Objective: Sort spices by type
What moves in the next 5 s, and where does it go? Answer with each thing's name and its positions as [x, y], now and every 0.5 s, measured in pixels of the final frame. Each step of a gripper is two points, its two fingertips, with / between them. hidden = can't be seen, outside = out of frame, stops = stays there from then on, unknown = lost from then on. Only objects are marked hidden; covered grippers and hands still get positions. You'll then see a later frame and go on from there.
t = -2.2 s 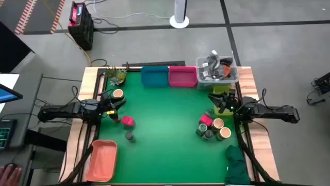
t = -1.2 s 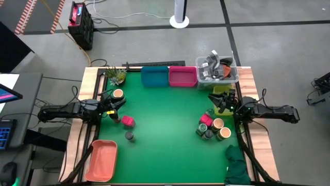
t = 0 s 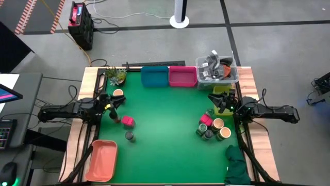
small green-lidded spice jar: [209, 113] [209, 113] [209, 113] [209, 113] [209, 113] [209, 113] [209, 113] [209, 113] [210, 111] [211, 107] [215, 102]
robot's left gripper: [124, 96]/[126, 98] [124, 93]/[125, 95] [128, 90]/[130, 93] [125, 92]/[129, 97] [127, 82]/[130, 90] [130, 87]/[131, 96] stops
robot's right gripper: [208, 96]/[209, 94] [209, 94]/[209, 93] [211, 101]/[210, 99] [211, 105]/[213, 101] [205, 109]/[213, 102] [206, 113]/[215, 105] [209, 114]/[217, 106] [208, 115]/[215, 108] [209, 115]/[214, 109] [209, 110]/[215, 105] [222, 98]/[229, 95]

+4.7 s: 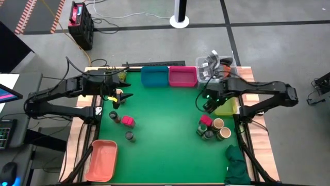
small green-lidded spice jar: [211, 105] [217, 100] [222, 97] [224, 98] [225, 99] hidden [225, 99] stops
robot's left gripper: [131, 86]/[133, 94] [131, 86]/[133, 94] [130, 85]/[133, 93] [125, 90]/[128, 97] [126, 101]/[127, 108] [129, 102]/[130, 109] stops
robot's right gripper: [212, 106]/[217, 101] [226, 96]/[234, 94] [223, 95]/[231, 94] [223, 96]/[231, 94] [221, 92]/[230, 90] [208, 107]/[215, 101] [198, 124]/[205, 117] [197, 133]/[206, 122] [198, 132]/[206, 123] [200, 132]/[207, 125] [197, 131]/[202, 126]

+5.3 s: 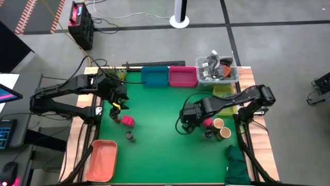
green-lidded spice jar: [193, 125] [208, 103] [219, 104] [223, 104] [224, 105] [225, 106] [225, 106] hidden hidden [225, 106] [225, 106]
robot's right gripper: [191, 123]/[197, 117] [208, 103]/[215, 99] [219, 105]/[227, 102] [225, 104]/[233, 102] [228, 108]/[236, 105] [225, 107]/[233, 105] [224, 109]/[234, 105] [219, 109]/[229, 105] [217, 121]/[225, 114] [207, 123]/[215, 114] [200, 118]/[209, 108]

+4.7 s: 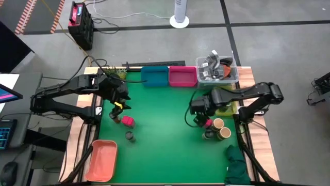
pink-lidded square spice container: [205, 121] [205, 121] [205, 122] [204, 120] [192, 102] [176, 84] [171, 71] [175, 72] [177, 72] [184, 76] [185, 76]
robot's left gripper: [130, 101]/[130, 109] [128, 102]/[128, 110] [129, 101]/[128, 110] [128, 100]/[128, 109] [129, 100]/[129, 108] [128, 100]/[128, 108] [126, 95]/[128, 102] [124, 93]/[126, 101] [124, 93]/[126, 101] [125, 94]/[126, 102] [125, 98]/[126, 106]
robot's right gripper: [202, 119]/[210, 110] [201, 121]/[211, 112] [202, 126]/[210, 118] [202, 123]/[207, 118] [189, 106]/[195, 102] [174, 91]/[181, 87] [169, 72]/[176, 70] [173, 72]/[181, 71] [173, 72]/[181, 71] [172, 72]/[181, 71] [168, 72]/[177, 70]

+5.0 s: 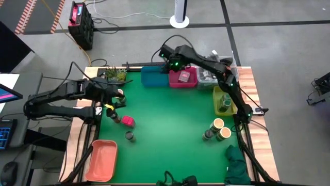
pink-lidded square spice container: [185, 76] [185, 76] [185, 76] [185, 76] [182, 76] [178, 76] [177, 77] stops
robot's right gripper: [168, 72]/[177, 70] [168, 75]/[176, 71] [182, 76]/[189, 71] [184, 78]/[189, 71] [176, 79]/[181, 72] [177, 77]/[183, 71] [178, 78]/[184, 72] [178, 83]/[183, 77] [175, 77]/[183, 76] [167, 76]/[179, 77] [170, 74]/[181, 79]

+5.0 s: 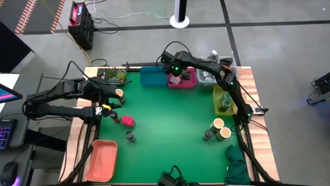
pink-lidded square spice container: [176, 79] [176, 79] [176, 79] [175, 78] [173, 78] [167, 80] [165, 87] [166, 102] [169, 98] [163, 86] [158, 81]
robot's left gripper: [121, 99]/[122, 107] [119, 100]/[119, 108] [119, 101]/[119, 109] [119, 101]/[119, 109] [120, 100]/[121, 108] [131, 98]/[131, 106] [137, 95]/[138, 100] [148, 96]/[148, 99] [151, 94]/[150, 102] [152, 87]/[153, 98] [153, 84]/[154, 95]
robot's right gripper: [170, 74]/[181, 79] [172, 76]/[182, 81] [172, 77]/[182, 82] [172, 76]/[180, 80] [170, 73]/[179, 76] [164, 71]/[175, 69] [161, 91]/[170, 83] [160, 109]/[169, 100] [163, 100]/[175, 95] [155, 85]/[168, 83] [151, 79]/[164, 77]

